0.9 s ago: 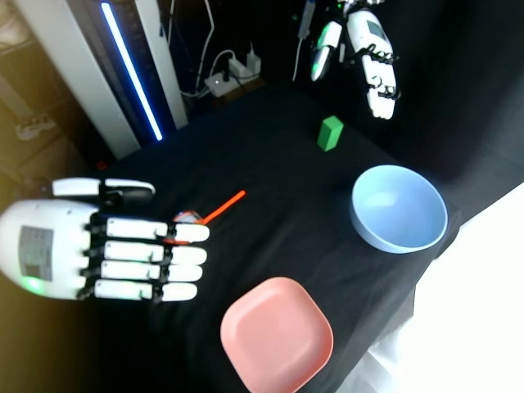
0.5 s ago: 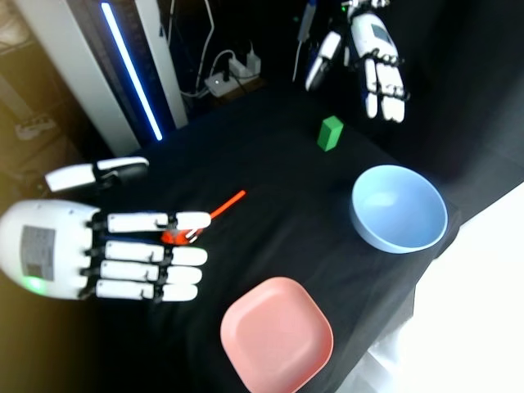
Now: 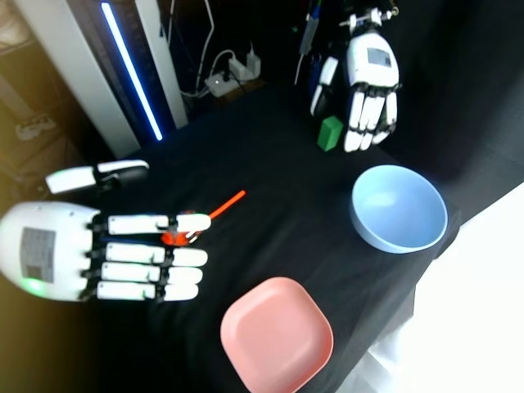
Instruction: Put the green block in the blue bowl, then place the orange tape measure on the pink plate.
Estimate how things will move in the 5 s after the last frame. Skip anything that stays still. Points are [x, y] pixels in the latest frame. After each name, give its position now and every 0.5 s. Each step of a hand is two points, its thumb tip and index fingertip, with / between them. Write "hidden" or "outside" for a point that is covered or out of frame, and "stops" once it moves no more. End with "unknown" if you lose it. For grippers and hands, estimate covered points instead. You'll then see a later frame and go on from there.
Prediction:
green block: [330, 133] [330, 133] [342, 134] [383, 142] [386, 193] [376, 215] [383, 219] stops
left robot hand: [147, 168]/[210, 221] [147, 170]/[209, 222] [148, 171]/[209, 225] [150, 172]/[211, 226] [151, 179]/[211, 231] [153, 185]/[212, 234] [155, 182]/[215, 216] [153, 187]/[214, 214] [165, 214]/[212, 225] [170, 223]/[210, 228] [168, 222]/[211, 230]
right robot hand: [314, 114]/[349, 150] [322, 120]/[340, 150] [339, 118]/[344, 145] [373, 120]/[391, 150] [380, 174]/[400, 207] [350, 178]/[413, 225] [318, 119]/[375, 143] [303, 101]/[362, 116] [296, 101]/[353, 120] [293, 100]/[348, 121] [292, 100]/[347, 122]

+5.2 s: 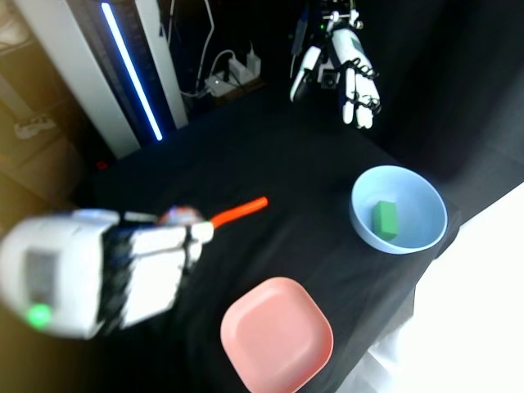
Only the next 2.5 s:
orange tape measure: [180, 232] [251, 300] [284, 322] [298, 329] stops
left robot hand: [167, 221]/[211, 232] [231, 284]/[282, 307] [251, 295]/[317, 334] [233, 251]/[302, 292] [175, 144]/[227, 166] [120, 111]/[106, 182]
right robot hand: [292, 100]/[347, 122] [292, 97]/[348, 121] [290, 97]/[347, 123] [289, 88]/[349, 109] [289, 64]/[358, 70] [288, 54]/[367, 52]

